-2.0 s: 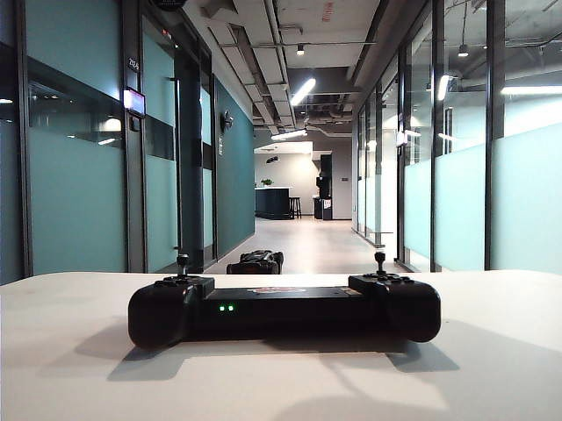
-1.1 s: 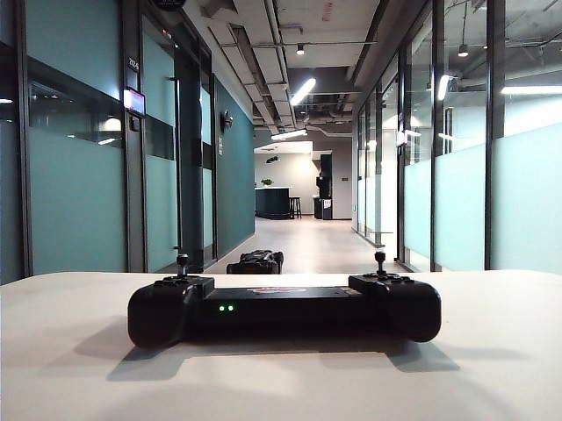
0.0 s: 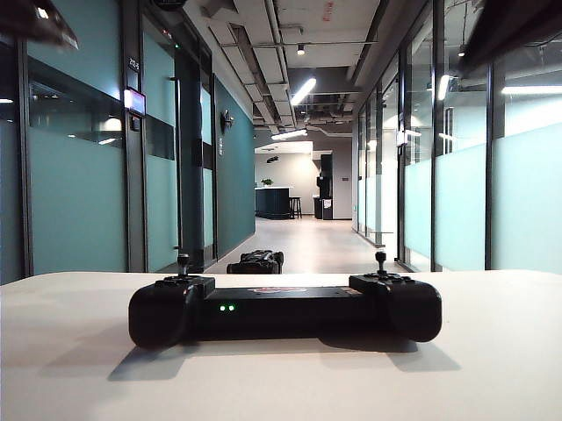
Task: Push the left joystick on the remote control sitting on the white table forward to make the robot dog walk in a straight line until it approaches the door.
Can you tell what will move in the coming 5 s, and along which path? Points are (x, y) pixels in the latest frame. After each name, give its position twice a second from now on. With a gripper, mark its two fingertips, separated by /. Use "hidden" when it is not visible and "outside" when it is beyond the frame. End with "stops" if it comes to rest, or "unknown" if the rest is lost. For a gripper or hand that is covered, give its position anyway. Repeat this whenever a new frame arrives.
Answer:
black remote control: (284, 310) (284, 310) (284, 310) (284, 310) (284, 310) (284, 310) (284, 310) (287, 310) (289, 301) (299, 305) (302, 306)
robot's left gripper: (70, 42)/(70, 42) (97, 64)/(97, 64) (97, 64)/(97, 64) (99, 62)/(99, 62) (99, 62)/(99, 62) (99, 62)/(99, 62) (99, 62)/(99, 62) (99, 62)/(99, 62) (107, 68)/(107, 68) (150, 134)/(150, 134) (178, 201)/(178, 201)
robot's right gripper: (480, 63)/(480, 63) (434, 160)/(435, 160) (375, 207)/(445, 230) (379, 258)/(454, 272) (377, 297)/(452, 306) (362, 303)/(436, 308) (364, 320)/(439, 322) (381, 322)/(427, 323) (381, 321)/(431, 327) (391, 324)/(441, 328) (395, 325)/(446, 328)

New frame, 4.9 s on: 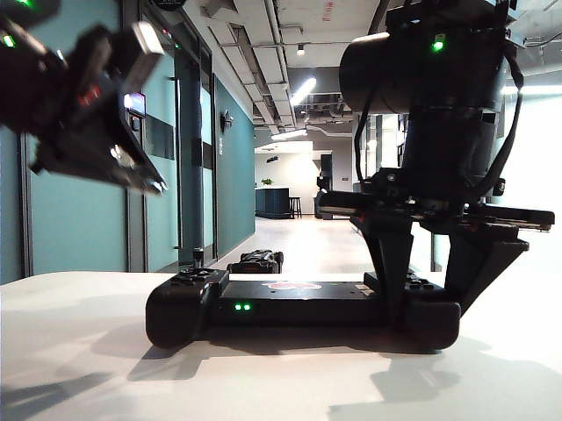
black robot dog: (257, 264) (257, 264) (257, 264) (257, 264) (259, 264) (261, 260) (263, 257) (270, 253) (277, 249) (283, 246) (289, 242)
robot's left gripper: (164, 192)/(164, 192) (201, 230)/(201, 230) (208, 264)/(208, 264) (214, 261)/(214, 261) (216, 262)/(216, 262) (217, 261)/(217, 261) stops

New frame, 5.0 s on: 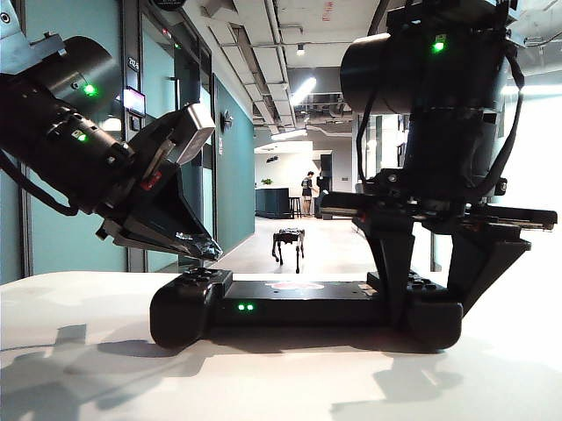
black robot dog: (289, 242) (294, 239) (298, 236) stops
robot's left gripper: (218, 258)/(218, 258) (218, 258)/(218, 258) (219, 258)/(219, 258) (165, 107)/(165, 107) outside outside outside outside outside outside outside
robot's right gripper: (397, 325)/(447, 328) (397, 325)/(447, 328) (397, 325)/(447, 328) (397, 325)/(448, 328) (392, 329)/(470, 333) (485, 119)/(487, 119) (532, 5)/(532, 5) (540, 9)/(541, 9) stops

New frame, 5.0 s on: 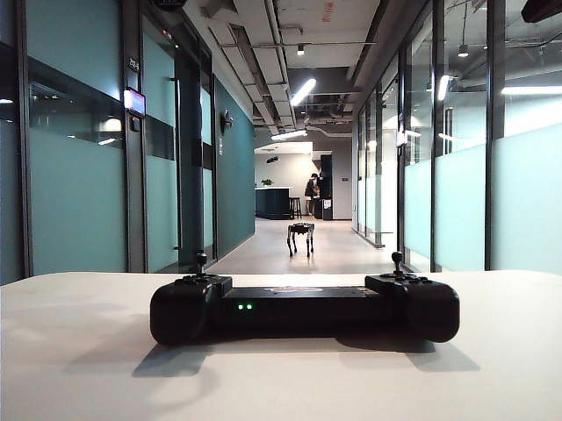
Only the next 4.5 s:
robot's right gripper: (541, 9)/(542, 9) (541, 9)/(542, 9) (541, 9)/(541, 9) (541, 9)/(542, 9) (541, 9)/(542, 9) outside outside outside outside outside

